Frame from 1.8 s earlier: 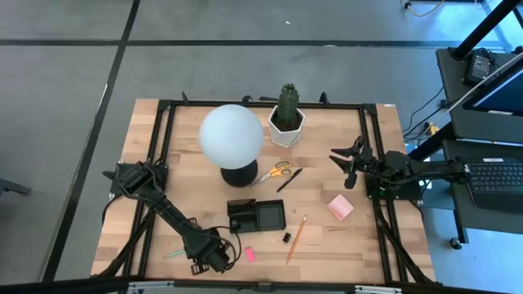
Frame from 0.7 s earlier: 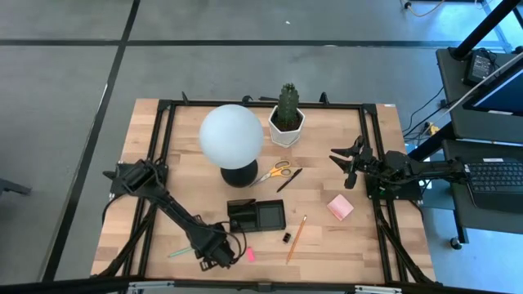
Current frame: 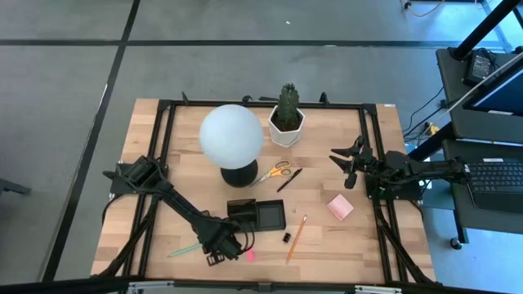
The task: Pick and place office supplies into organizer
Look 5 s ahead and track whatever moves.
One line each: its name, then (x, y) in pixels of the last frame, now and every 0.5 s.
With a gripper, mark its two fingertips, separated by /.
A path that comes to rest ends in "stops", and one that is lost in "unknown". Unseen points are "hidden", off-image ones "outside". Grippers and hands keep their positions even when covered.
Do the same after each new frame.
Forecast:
green pencil: (192, 247) (192, 247) (192, 247) (192, 247) (192, 247) (192, 247) (195, 246) (195, 246) (198, 244) (204, 240) hidden
robot's left gripper: (210, 236)/(212, 242) (213, 234)/(215, 240) (215, 234)/(218, 240) (218, 232)/(221, 238) (218, 235)/(220, 238) (218, 238)/(218, 239) (219, 237)/(219, 238) (220, 238)/(220, 238) (222, 236)/(222, 236) (224, 233)/(224, 233) (235, 220)/(235, 220)

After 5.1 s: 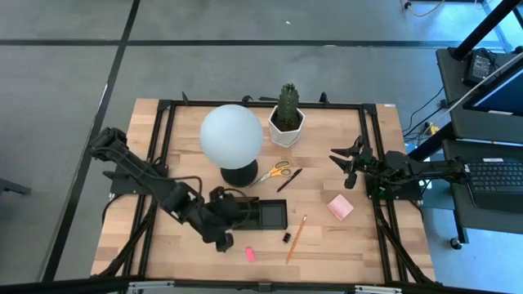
green pencil: hidden (239, 220) hidden hidden hidden hidden hidden (249, 206) stops
robot's left gripper: (241, 220)/(241, 220) (259, 216)/(259, 216) (264, 197)/(264, 197) (264, 199)/(264, 199) (264, 203)/(264, 205) (263, 199)/(263, 204) (259, 210)/(259, 216) (257, 239)/(256, 245) (239, 245)/(238, 251) (229, 241)/(229, 246) (235, 242)/(239, 251)

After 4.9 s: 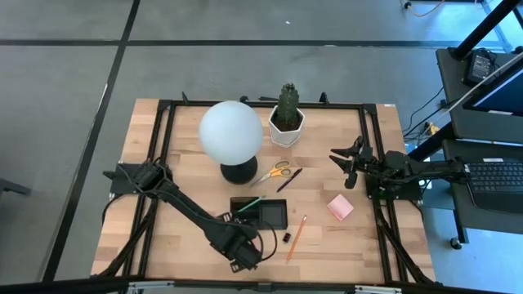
robot's left gripper: (233, 239)/(236, 248) (230, 244)/(233, 252) (223, 246)/(227, 253) (225, 243)/(228, 249) (226, 245)/(227, 246) (228, 246)/(228, 246) (245, 223)/(245, 223) (245, 222)/(245, 222) (244, 224)/(245, 224) stops

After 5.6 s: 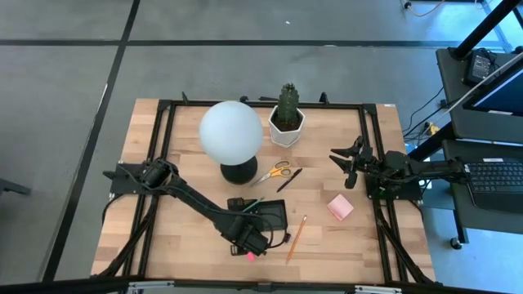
robot's left gripper: (241, 222)/(241, 226) (246, 223)/(246, 228) (260, 248)/(257, 252) (262, 254)/(253, 261) (259, 255)/(250, 262) (260, 254)/(252, 261) (265, 254)/(257, 260) (263, 254)/(256, 260) (260, 254)/(253, 261) (256, 253)/(250, 260) (255, 251)/(250, 258)

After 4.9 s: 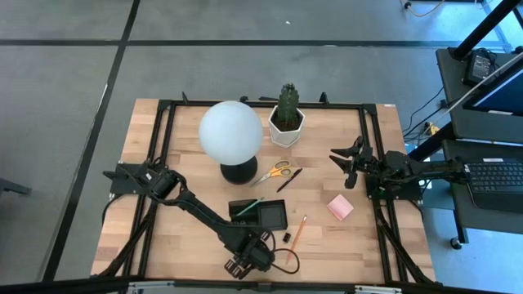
robot's left gripper: (255, 251)/(249, 259) (253, 252)/(252, 254) (251, 243)/(249, 246) (252, 227)/(251, 230) (249, 222)/(249, 225) (249, 220)/(249, 227) (248, 220)/(248, 227) (227, 205)/(228, 211) (219, 200)/(221, 206) (207, 183)/(209, 187) (213, 194)/(214, 199)
robot's right gripper: (329, 156)/(331, 150) (329, 156)/(331, 150) (329, 156)/(331, 150) (329, 156)/(331, 150) (329, 156)/(331, 150) (329, 156)/(331, 150) (329, 156)/(331, 150) (329, 156)/(331, 151) (329, 157)/(331, 151) (330, 156)/(331, 150) (330, 170)/(329, 164)

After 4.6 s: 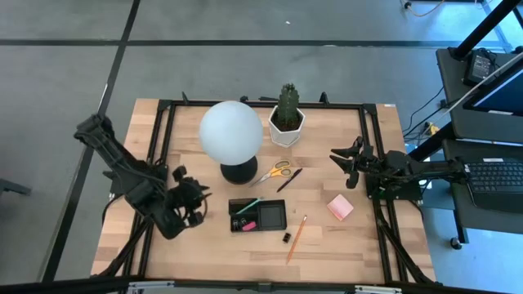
robot's left gripper: (210, 188)/(211, 192) (213, 195)/(214, 199) (208, 185)/(208, 187) (206, 173)/(206, 174) (203, 163)/(203, 163) (203, 157)/(203, 157) (204, 151)/(204, 151) (201, 142)/(201, 142) stops
robot's right gripper: (330, 156)/(331, 150) (330, 171)/(329, 164) (331, 163)/(331, 157) (332, 156)/(333, 151) (329, 160)/(329, 154) (329, 159)/(330, 153) (331, 156)/(333, 150) (305, 175)/(305, 168) (294, 224)/(290, 218) (292, 238)/(289, 232) (292, 242)/(289, 237)

